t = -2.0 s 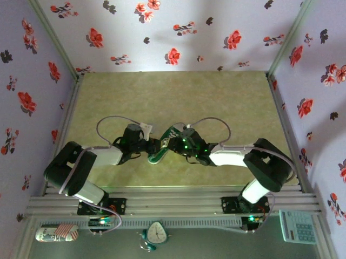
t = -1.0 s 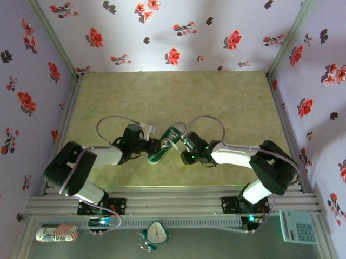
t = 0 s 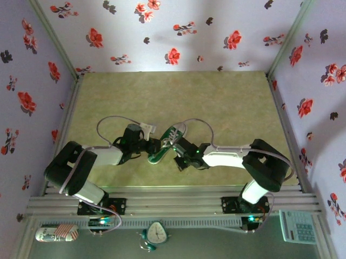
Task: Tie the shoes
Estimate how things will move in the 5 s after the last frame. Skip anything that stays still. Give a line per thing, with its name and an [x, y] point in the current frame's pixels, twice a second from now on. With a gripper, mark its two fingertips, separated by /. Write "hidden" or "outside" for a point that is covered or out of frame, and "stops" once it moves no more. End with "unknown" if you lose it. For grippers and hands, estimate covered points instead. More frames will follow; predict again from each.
robot's right gripper: [180, 160]/[180, 160] [169, 166]/[169, 166] [172, 160]/[178, 157] [174, 143]/[180, 143] [171, 146]/[176, 146] [171, 145]/[173, 145] [174, 143]/[174, 143] [174, 142]/[175, 142] [176, 142]/[177, 142] [177, 141]/[180, 141] [176, 141]/[182, 141]

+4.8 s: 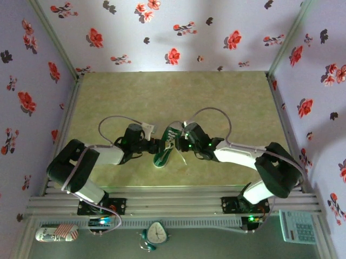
robot's left gripper: [161, 142]/[167, 143] [161, 142]/[167, 143] [161, 142]/[167, 143] [160, 141]/[167, 142] [153, 134]/[163, 137] [153, 137]/[163, 139] [157, 134]/[167, 136] [158, 137]/[167, 138] [155, 137]/[165, 138] [154, 137]/[164, 138] [156, 141]/[166, 141]
robot's right gripper: [177, 141]/[183, 140] [174, 143]/[180, 142] [173, 143]/[178, 143] [174, 143]/[175, 143] [168, 147]/[169, 146] [168, 145]/[169, 145] [171, 143]/[171, 143] [167, 144]/[168, 144] stops

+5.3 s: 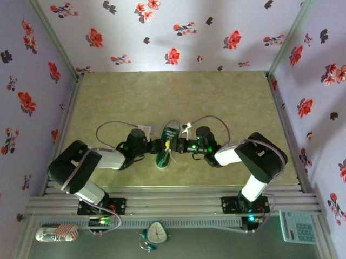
robot's right gripper: [167, 144]/[169, 143] [172, 143]/[177, 143] [175, 141]/[179, 140] [172, 145]/[178, 143] [171, 144]/[176, 142] [171, 144]/[175, 142] [171, 141]/[172, 141] [170, 139]/[170, 139] [171, 139]/[171, 139] [174, 141]/[175, 141] [172, 138]/[172, 138]

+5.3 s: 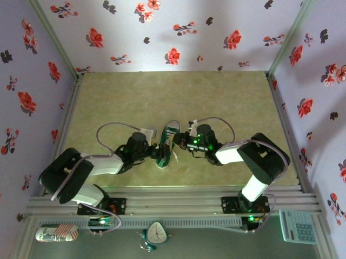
robot's left gripper: [157, 145]/[170, 147] [158, 146]/[170, 148] [155, 146]/[167, 148] [156, 149]/[168, 151] [157, 147]/[169, 149] [156, 146]/[168, 150] [152, 144]/[163, 145] [158, 142]/[161, 143] [165, 144]/[166, 144] [162, 143]/[165, 143] [165, 144]/[167, 145]

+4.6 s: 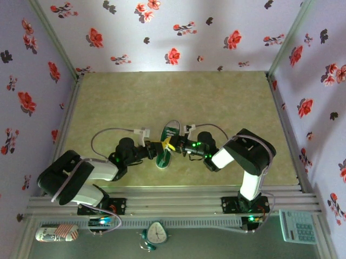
robot's left gripper: [163, 142]/[165, 143] [165, 144]/[168, 145] [167, 145]/[168, 145] [167, 145]/[167, 145] [166, 144]/[166, 144] [166, 144]/[166, 144] [166, 145]/[166, 145] [166, 145]/[167, 145] [168, 148]/[168, 149] stops
robot's right gripper: [166, 141]/[166, 141] [166, 141]/[166, 141] [166, 141]/[166, 141] [166, 140]/[167, 142] [168, 142]/[168, 143] [169, 143]/[169, 144] [173, 144]/[173, 144] [173, 147]/[175, 147] [176, 140]/[180, 140] [172, 141]/[176, 141] [168, 142]/[172, 143]

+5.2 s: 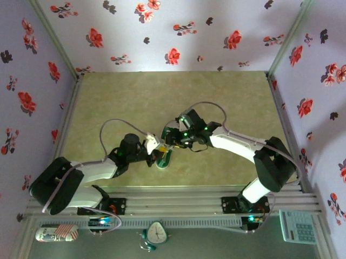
robot's left gripper: [167, 150]/[167, 150] [167, 150]/[167, 150] [167, 150]/[167, 151] [167, 150]/[167, 151] [158, 135]/[167, 146] [145, 137]/[155, 140] [146, 140]/[156, 142] [153, 132]/[161, 133] [150, 143]/[160, 146] [156, 142]/[163, 152] [160, 139]/[165, 149]
robot's right gripper: [166, 143]/[171, 144] [164, 144]/[169, 146] [164, 145]/[169, 146] [167, 146]/[167, 146] [167, 144]/[167, 144] [172, 142]/[172, 142] [174, 144]/[175, 144] stops

